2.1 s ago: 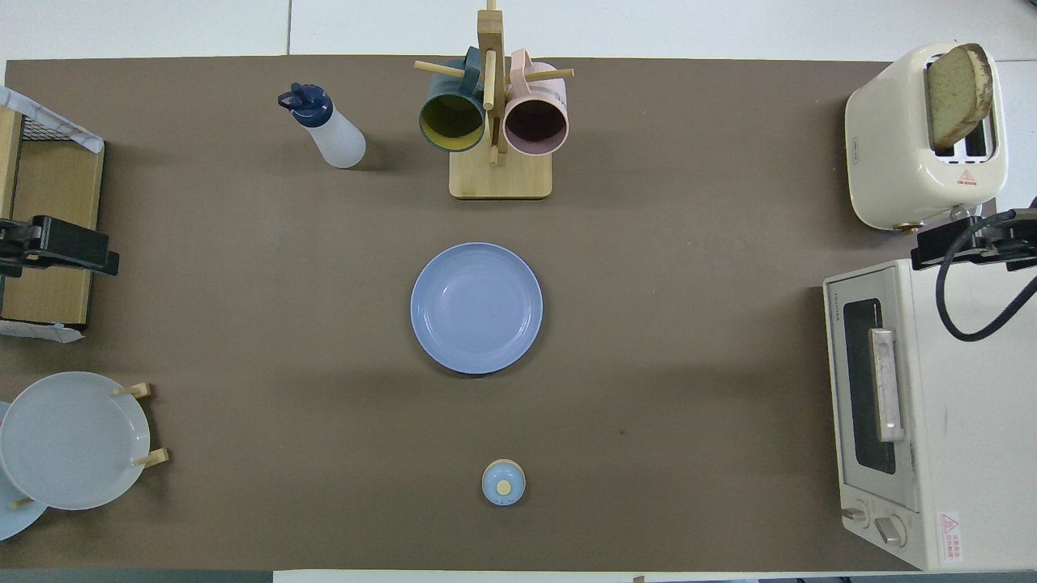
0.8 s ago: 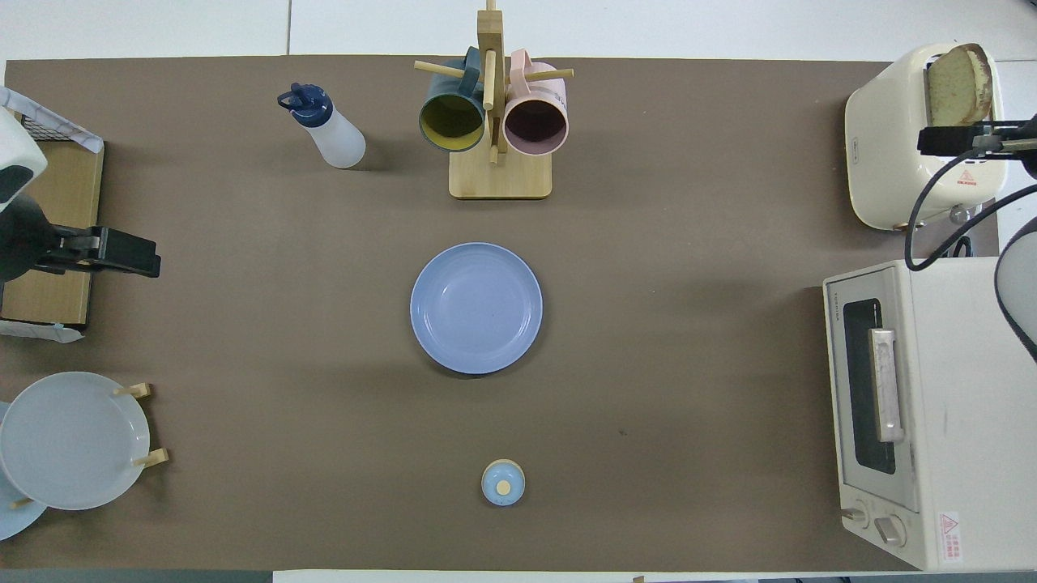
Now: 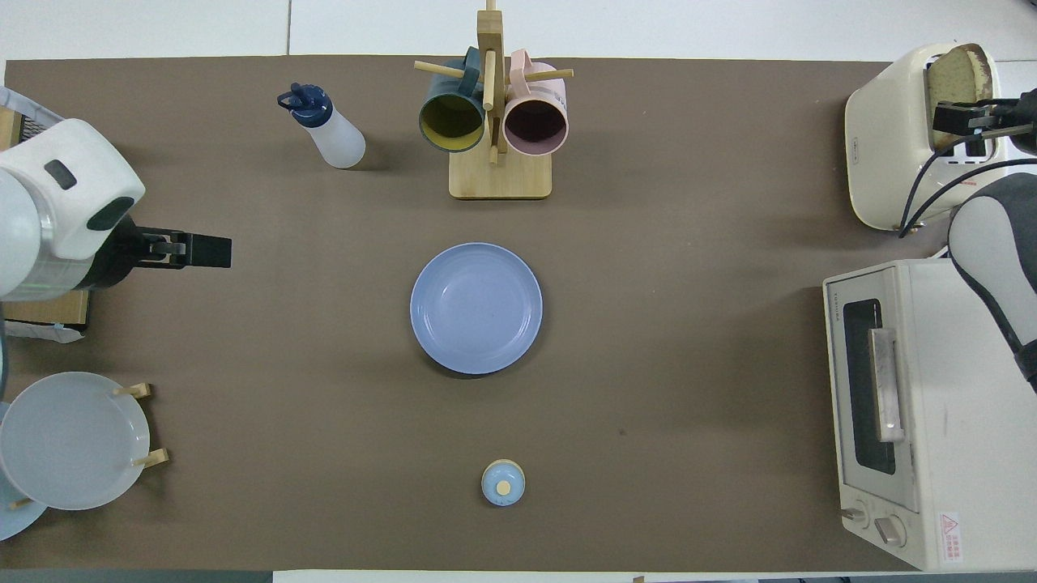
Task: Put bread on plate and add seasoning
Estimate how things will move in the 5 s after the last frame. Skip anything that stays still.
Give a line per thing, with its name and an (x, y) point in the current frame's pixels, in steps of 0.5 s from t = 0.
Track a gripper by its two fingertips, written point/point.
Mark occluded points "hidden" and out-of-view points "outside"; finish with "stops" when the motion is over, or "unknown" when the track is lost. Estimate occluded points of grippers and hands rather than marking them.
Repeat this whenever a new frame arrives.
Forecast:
slice of bread: (956, 100) (962, 99) (965, 95) (802, 156) (602, 258) (483, 289) (464, 302) (469, 300) (468, 309) (473, 312) (487, 313)
robot's left gripper: (219, 250)/(135, 247) (301, 263)/(230, 255) (359, 247)/(298, 237) (363, 211)/(306, 207) (362, 176)/(306, 177) (357, 163)/(299, 163) (364, 142)/(305, 141) (359, 129)/(301, 130) (352, 116)/(294, 119) stops
robot's right gripper: (1020, 98)/(942, 107) (1000, 83)/(972, 91) (988, 78)/(981, 80) (839, 131)/(832, 133) (608, 248)/(602, 247) (491, 289)/(486, 288) (471, 302)/(466, 301) (478, 300)/(473, 301) (482, 314)/(477, 315) (498, 319)/(479, 321) (526, 316)/(462, 322)

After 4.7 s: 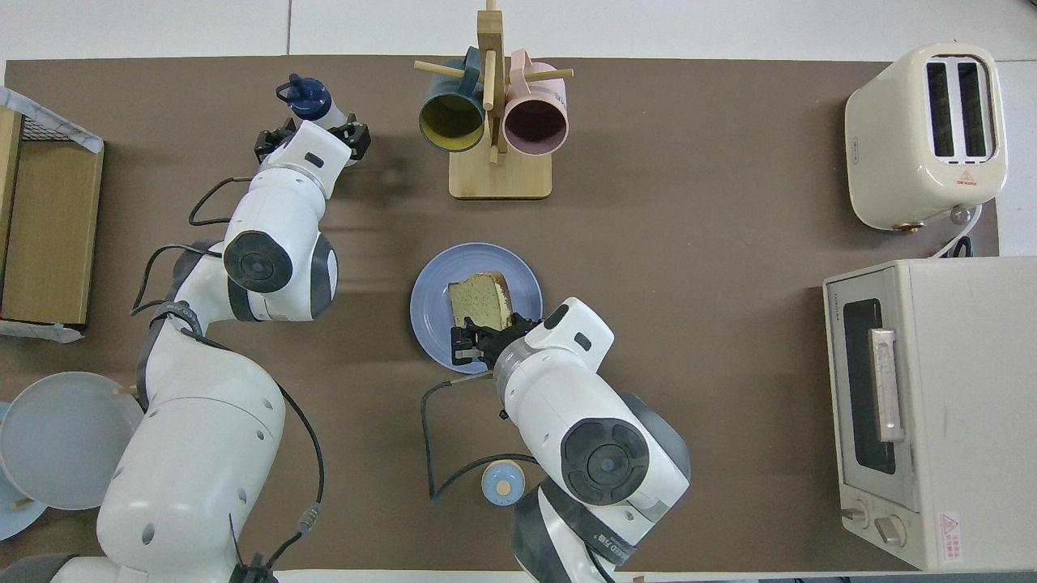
squeeze bottle with blue cap: (326, 123) (327, 123) (324, 123) (321, 112) (313, 100) (305, 89) (296, 133) (293, 206) (326, 283) (347, 317) (349, 327)
robot's left gripper: (349, 116)/(292, 121) (350, 113)/(293, 119) (346, 113)/(308, 117) (343, 107)/(311, 111) (338, 89)/(311, 94) (328, 98)/(297, 98) (322, 167)/(291, 156) (312, 240)/(286, 217) (338, 315)/(325, 283) (344, 353)/(338, 317) (344, 359)/(340, 323)
robot's right gripper: (512, 319)/(467, 323) (542, 298)/(477, 303) (562, 300)/(498, 302) (639, 270)/(568, 271) (809, 263)/(723, 258) (974, 302)/(877, 291) (992, 280)/(899, 270) (1002, 288)/(909, 279) (1009, 296)/(915, 288) (1017, 295)/(922, 286) (1026, 292)/(932, 282)

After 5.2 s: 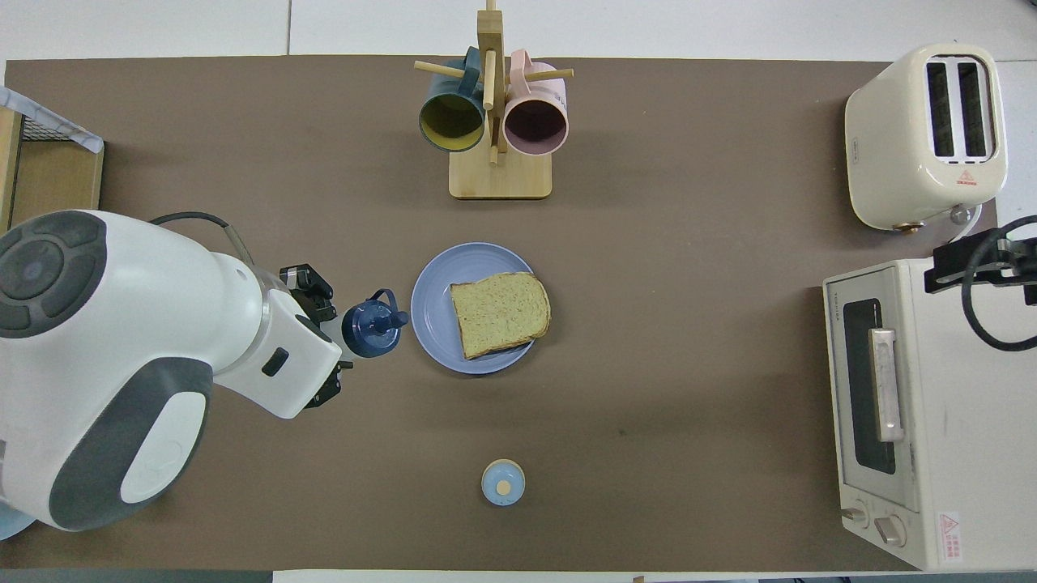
squeeze bottle with blue cap: (348, 330) (347, 330) (341, 329) (337, 327) (322, 323) (345, 337) stops
robot's left gripper: (342, 361)/(339, 324) (341, 362)/(338, 325) (338, 361)/(334, 324) (330, 357)/(326, 320) (316, 353)/(311, 316) (340, 365)/(336, 327) stops
robot's right gripper: (1025, 293)/(930, 282) (1024, 293)/(930, 282) (1024, 293)/(930, 282) (840, 306)/(758, 312) (618, 311)/(539, 307) (461, 324)/(399, 322) (442, 309)/(397, 305) (423, 322)/(385, 321) (425, 322)/(391, 321) (419, 322)/(402, 322) (417, 318)/(411, 318)

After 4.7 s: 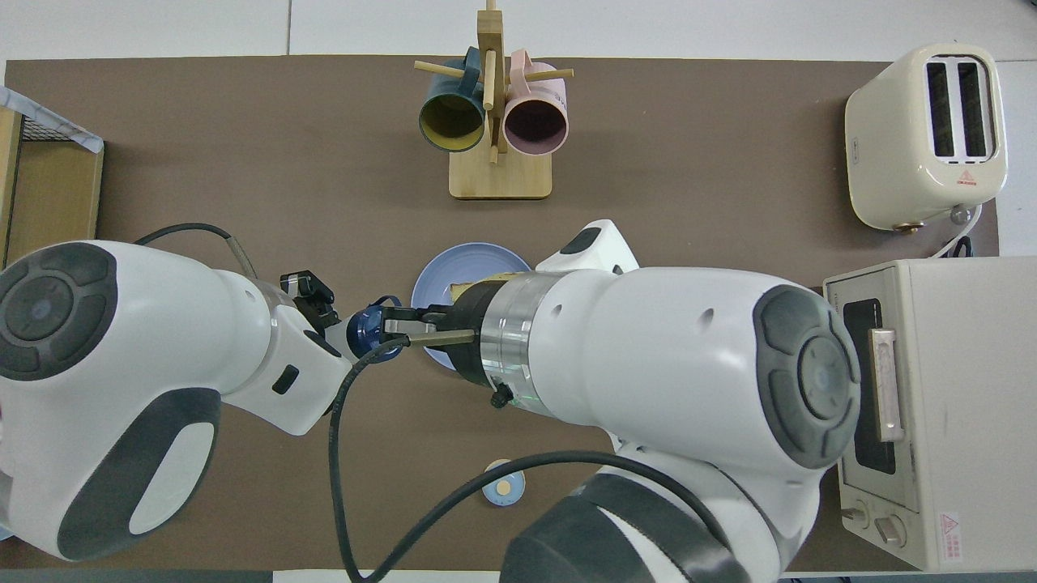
squeeze bottle with blue cap: (350, 335) (352, 335) (353, 336) (352, 329) (351, 316) (351, 312) (348, 314) (392, 306) (391, 301) (380, 297) (370, 299)
robot's left gripper: (345, 365)/(340, 327) (347, 362)/(341, 325) (347, 364)/(342, 327) (339, 357)/(333, 320) (336, 340)/(328, 305) (333, 327)/(327, 293) (349, 329)/(345, 295) (380, 321)/(377, 290) (361, 302)/(361, 271) (353, 302)/(354, 271) (343, 311)/(343, 279)
robot's right gripper: (415, 321)/(408, 321) (427, 307)/(423, 307) (466, 286)/(436, 279) (683, 256)/(607, 237) (877, 279)/(790, 270) (1003, 319)/(909, 301) (982, 304)/(890, 290) (999, 298)/(907, 286) (1010, 288)/(918, 276) (1026, 285)/(934, 274) (1027, 280)/(936, 276)

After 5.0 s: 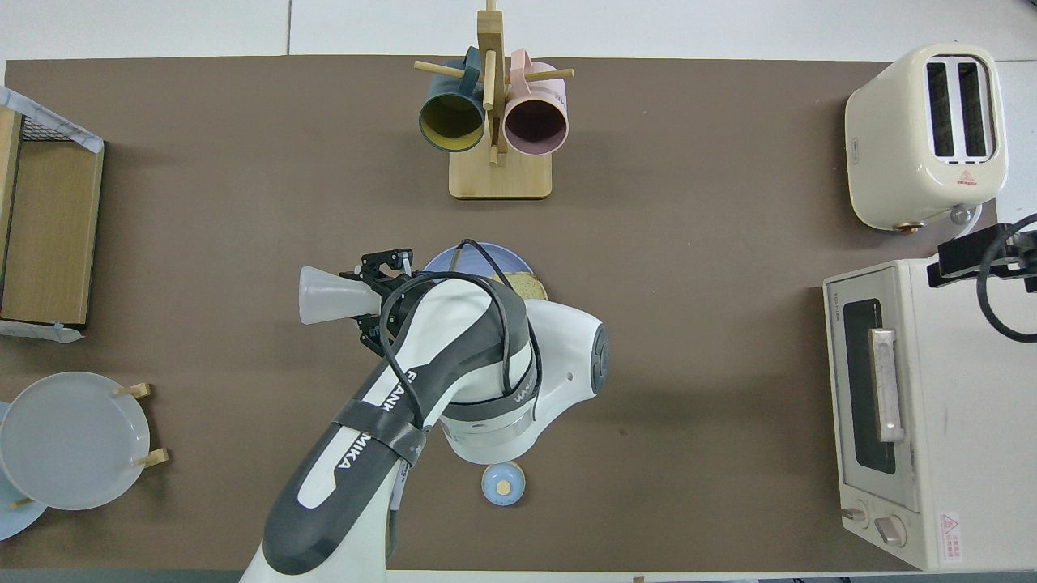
squeeze bottle with blue cap: (369, 300) (383, 294) (365, 270) (378, 278) (384, 286) (335, 249) (358, 256) (392, 272) (366, 261) (330, 249) (276, 234)
robot's left gripper: (344, 311)/(345, 280) (365, 296)/(367, 265) (325, 262)/(327, 230) (352, 280)/(358, 248) (367, 294)/(374, 263) (301, 246)/(304, 214) (331, 251)/(336, 220) (370, 275)/(378, 245) (326, 258)/(331, 227) (305, 257)/(305, 225) (271, 247)/(263, 214)

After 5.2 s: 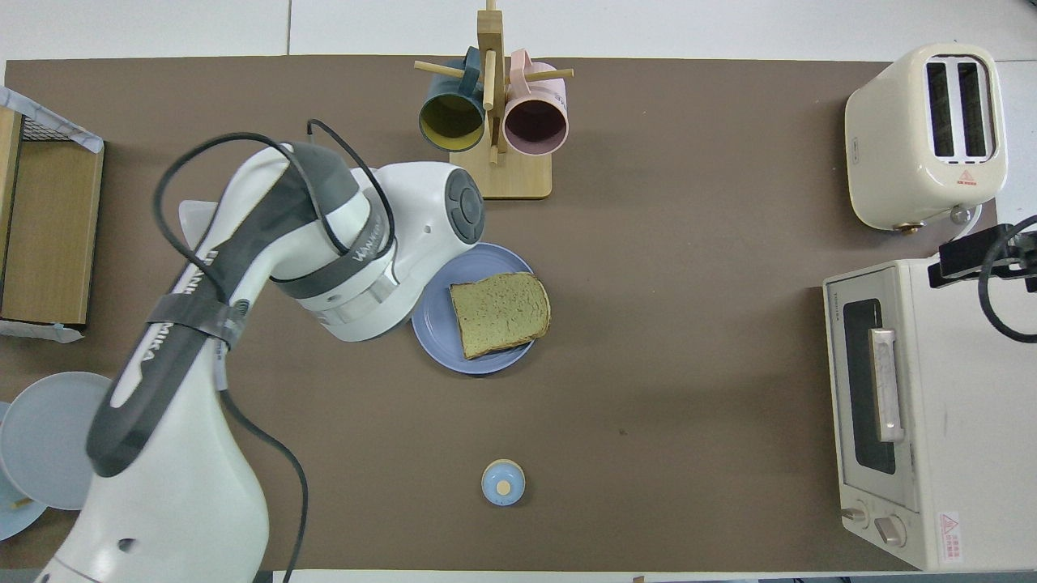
squeeze bottle with blue cap: (246, 225) hidden hidden (242, 173) (239, 151) (246, 124) (275, 114) (313, 127) (320, 121) (325, 125) (327, 128)
robot's left gripper: (242, 234)/(230, 201) (216, 233)/(195, 203) (239, 224)/(211, 199) (253, 202)/(222, 184) (265, 171)/(233, 162) (275, 126)/(243, 125) (309, 110)/(279, 111) (335, 117)/(307, 117) (342, 105)/(315, 105) (348, 115)/(321, 115) (349, 118)/(325, 117)

